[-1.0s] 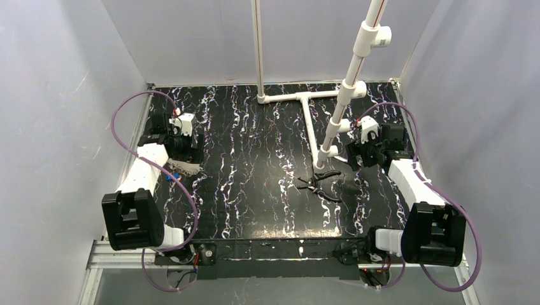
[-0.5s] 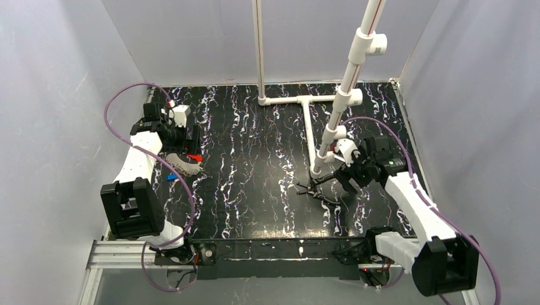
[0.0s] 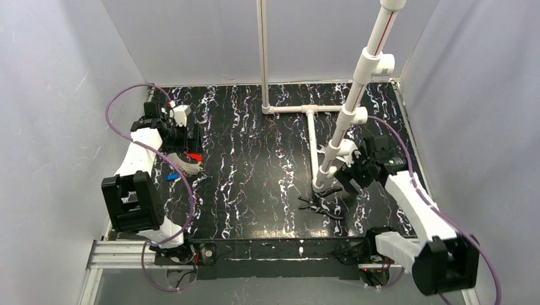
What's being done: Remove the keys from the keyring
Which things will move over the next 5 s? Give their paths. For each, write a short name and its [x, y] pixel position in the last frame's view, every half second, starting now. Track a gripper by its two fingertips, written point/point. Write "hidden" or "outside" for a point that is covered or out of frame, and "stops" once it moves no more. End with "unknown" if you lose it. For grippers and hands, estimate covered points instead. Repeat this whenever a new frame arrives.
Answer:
white PVC pipe frame: [334, 99] [334, 99] [334, 99] [334, 99] [334, 98] [332, 95] [334, 86] stops
robot's left gripper: [184, 150]/[204, 152] [210, 139]/[225, 148] [262, 166]/[264, 186] [308, 168]/[305, 200] [329, 172]/[320, 197] [334, 150]/[327, 173] [327, 123]/[322, 145] [321, 119]/[317, 142] [291, 124]/[290, 152] [240, 132]/[252, 154] [175, 140]/[194, 145]
robot's right gripper: [346, 189]/[362, 172] [356, 164]/[377, 158] [345, 160]/[363, 153] [342, 160]/[356, 150] [339, 162]/[351, 152] [339, 147]/[350, 141] [343, 126]/[355, 122] [347, 126]/[363, 126] [340, 152]/[356, 146] [306, 186]/[317, 169] [260, 189]/[264, 166]

